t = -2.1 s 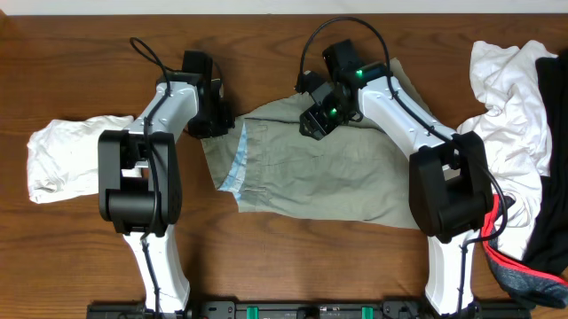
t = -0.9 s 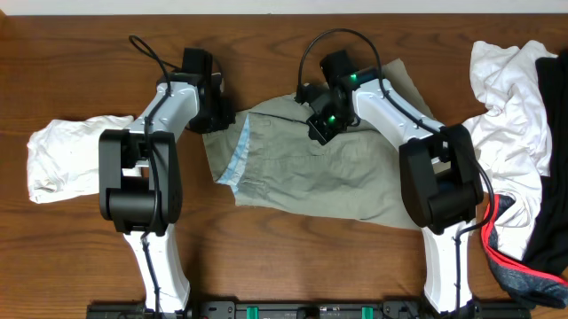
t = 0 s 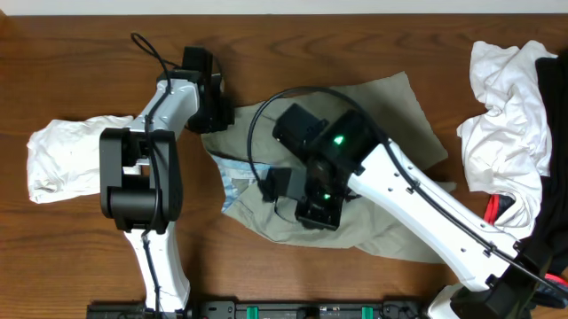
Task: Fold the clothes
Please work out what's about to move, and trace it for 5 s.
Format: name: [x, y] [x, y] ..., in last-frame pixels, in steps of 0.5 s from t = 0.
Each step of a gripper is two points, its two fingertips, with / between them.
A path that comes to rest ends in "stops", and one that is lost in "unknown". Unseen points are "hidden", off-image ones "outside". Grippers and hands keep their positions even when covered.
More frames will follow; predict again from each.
olive green shorts: [335, 172] [335, 172] [335, 172] [335, 172] [335, 172] [335, 173] [332, 176] [331, 179] [299, 195] [257, 183] [242, 170]
robot's left gripper: [225, 125]/[226, 124] [222, 129]/[223, 129] [223, 113]/[235, 111] [284, 149]/[302, 150] [301, 185]/[323, 188] [285, 203]/[286, 203] [254, 193]/[255, 193] [243, 209]/[244, 209] [211, 204]/[212, 203] [210, 52]/[211, 52] [211, 59]/[252, 48]
robot's right gripper: [306, 227]/[308, 219] [316, 160]/[331, 144] [341, 155]/[361, 147] [391, 147]/[416, 150] [388, 147]/[413, 149] [387, 146]/[412, 148] [383, 133]/[409, 134] [382, 148]/[402, 149] [397, 148]/[417, 151] stops

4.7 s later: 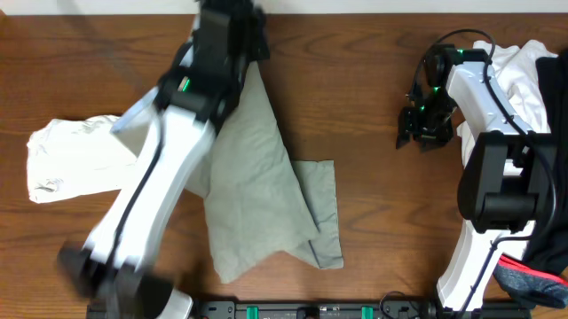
olive green shorts: [240, 175] [243, 166] [243, 166] [243, 166] [243, 166] [243, 167] [256, 155] [278, 135] [284, 135] stops
robot's left gripper: [241, 16]/[243, 16] [181, 77]/[224, 64] [126, 122]/[170, 103] [110, 129]/[153, 107] [110, 129]/[153, 106] [110, 129]/[153, 106] [110, 129]/[153, 106] [110, 129]/[153, 106] [122, 126]/[166, 105] [136, 130]/[180, 114] [136, 130]/[180, 113]
robot's right gripper: [398, 147]/[419, 150] [379, 157]/[399, 158] [318, 185]/[331, 179] [297, 217]/[311, 207] [297, 225]/[311, 217] [300, 224]/[307, 221] [308, 220]/[308, 220] [431, 47]/[435, 48] [428, 103]/[451, 108] [369, 168]/[390, 167] [337, 234]/[359, 226]

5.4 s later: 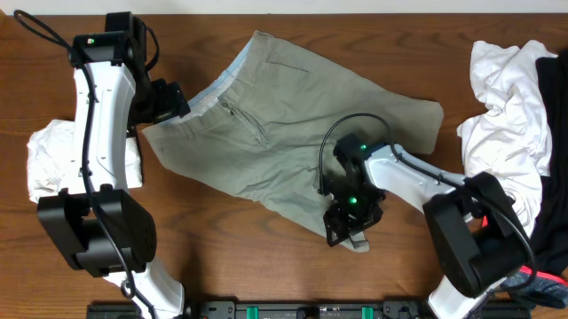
olive green shorts: [284, 135] [293, 149] [293, 146] [293, 147] [292, 148] [292, 148] [292, 149] [291, 164] [301, 168] stops
robot's left gripper: [136, 130]/[180, 113] [136, 130]/[180, 113] [136, 130]/[180, 114] [136, 130]/[180, 114] [136, 131]/[180, 114] [136, 131]/[180, 114] [136, 131]/[180, 115] [136, 130]/[180, 113] [138, 130]/[182, 114] [190, 114]/[229, 109] [240, 122]/[267, 127]
robot's right gripper: [329, 245]/[349, 235] [342, 253]/[342, 253] [396, 152]/[404, 151] [377, 216]/[390, 214] [340, 223]/[353, 218] [342, 213]/[356, 207] [342, 216]/[352, 212] [350, 219]/[350, 219] [423, 180]/[432, 182] [402, 176]/[402, 176] [388, 169]/[388, 169]

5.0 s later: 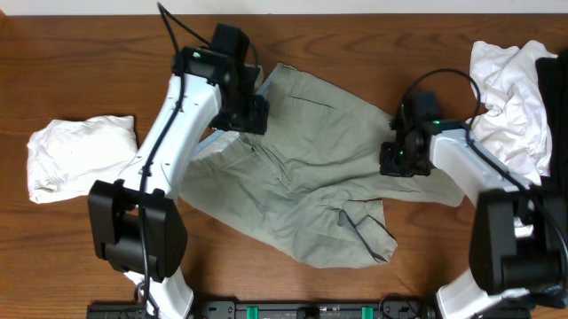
olive green shorts: [304, 169] [302, 148] [303, 136] [303, 136] [303, 136] [284, 120] [266, 116] [266, 116] [266, 116] [277, 124] [285, 129]
robot's left gripper: [240, 122]/[267, 127] [242, 131]/[269, 136] [242, 131]/[270, 135] [253, 120]/[279, 129] [279, 123]/[299, 134] [251, 105]/[274, 110] [234, 103]/[257, 105] [234, 103]/[257, 105] [234, 103]/[257, 105] [243, 106]/[266, 109] [243, 106]/[266, 109]
robot's right gripper: [388, 169]/[388, 169] [367, 120]/[368, 120] [344, 96]/[377, 96] [405, 80]/[449, 87] [411, 129]/[457, 139] [402, 143]/[448, 153] [361, 174]/[393, 167] [350, 183]/[373, 158] [346, 178]/[356, 164] [362, 138]/[364, 136] [388, 123]/[416, 114]

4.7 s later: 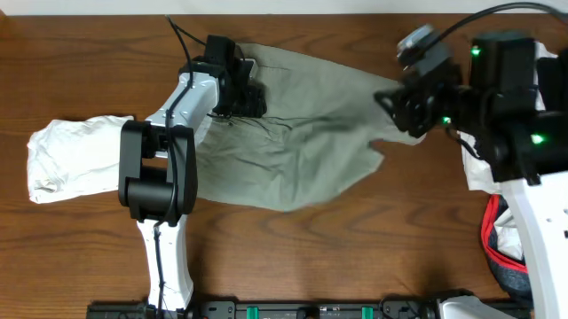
olive green shorts: [284, 129] [285, 129] [288, 130] [290, 130] [292, 130] [297, 138] [298, 148] stops
robot's right gripper: [376, 94]/[398, 78] [391, 156]/[415, 151] [374, 174]/[393, 168] [361, 168]/[375, 161] [386, 190]/[386, 190] [418, 200]/[421, 200] [423, 170]/[443, 172] [392, 146]/[392, 146] [392, 118]/[411, 122] [409, 115]/[428, 125] [400, 105]/[418, 113]

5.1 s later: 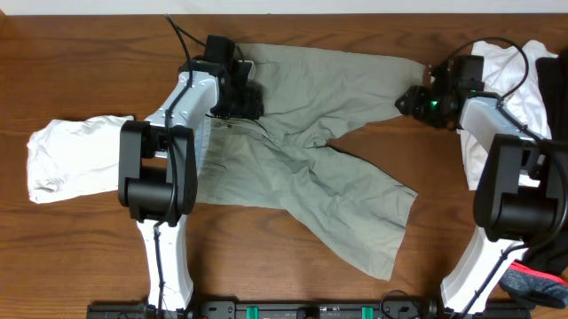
olive green shorts: [298, 149] [297, 153] [298, 152] [298, 152] [298, 152] [299, 153] [301, 155] [301, 155] [300, 155] [299, 149] [315, 137]
robot's left gripper: [240, 109]/[263, 111] [240, 109]/[263, 112] [240, 109]/[263, 112] [240, 109]/[263, 112] [240, 109]/[263, 112] [240, 109]/[263, 112] [240, 109]/[263, 112] [240, 109]/[263, 112] [238, 109]/[269, 112] [228, 116]/[263, 119] [210, 118]/[249, 122]
robot's right gripper: [397, 102]/[414, 110] [399, 131]/[399, 131] [440, 77]/[465, 87] [413, 127]/[440, 136] [393, 127]/[416, 132] [396, 134]/[396, 134] [427, 143]/[450, 150] [403, 117]/[418, 119] [392, 130]/[392, 130] [387, 103]/[390, 104] [390, 74]/[413, 76]

